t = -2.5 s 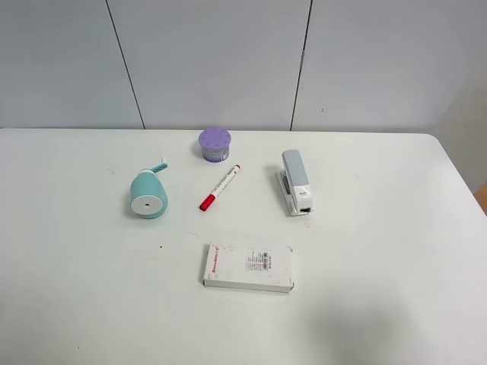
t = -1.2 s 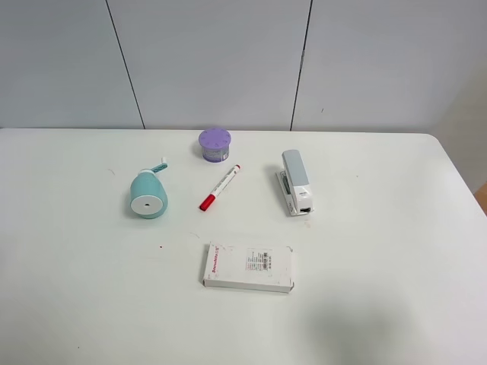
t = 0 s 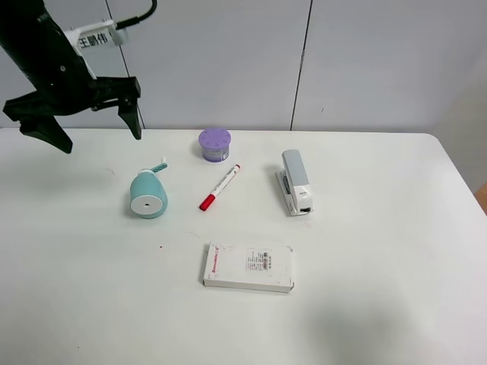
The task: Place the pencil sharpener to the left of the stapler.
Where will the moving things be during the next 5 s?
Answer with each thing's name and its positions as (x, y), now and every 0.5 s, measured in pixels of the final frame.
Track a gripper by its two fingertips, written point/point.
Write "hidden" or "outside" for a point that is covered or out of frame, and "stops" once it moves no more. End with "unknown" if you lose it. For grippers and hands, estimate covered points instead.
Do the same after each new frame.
teal pencil sharpener: (149, 193) (149, 193) (149, 193) (149, 193) (149, 193) (149, 193) (147, 185) (147, 170) (179, 152) (225, 178) (239, 186)
black robot gripper: (69, 152)/(139, 139) (98, 170)/(160, 160) (116, 187)/(173, 178) (125, 197)/(179, 189) (126, 202)/(179, 195) (127, 209)/(177, 202) (127, 205)/(172, 199) (128, 190)/(169, 185) (159, 173)/(203, 166) (205, 199)/(248, 192) (220, 205)/(260, 199)

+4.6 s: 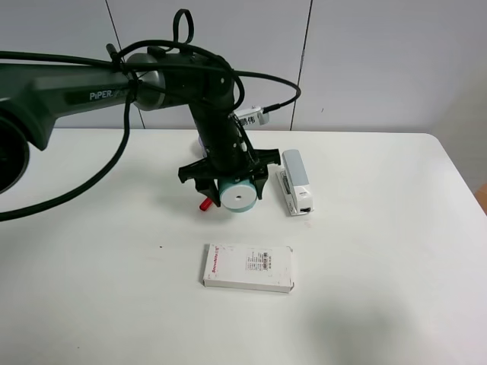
teal pencil sharpener: (237, 186) (239, 186) (241, 186) (243, 187) (245, 188) stops
black robot gripper: (218, 206)/(260, 199) (221, 205)/(261, 199) (223, 204)/(261, 199) (225, 205)/(261, 200) (227, 206)/(263, 201) (228, 206)/(264, 201) (223, 209)/(271, 203) (223, 212)/(274, 204) (229, 178)/(284, 172) (214, 100)/(275, 102) outside

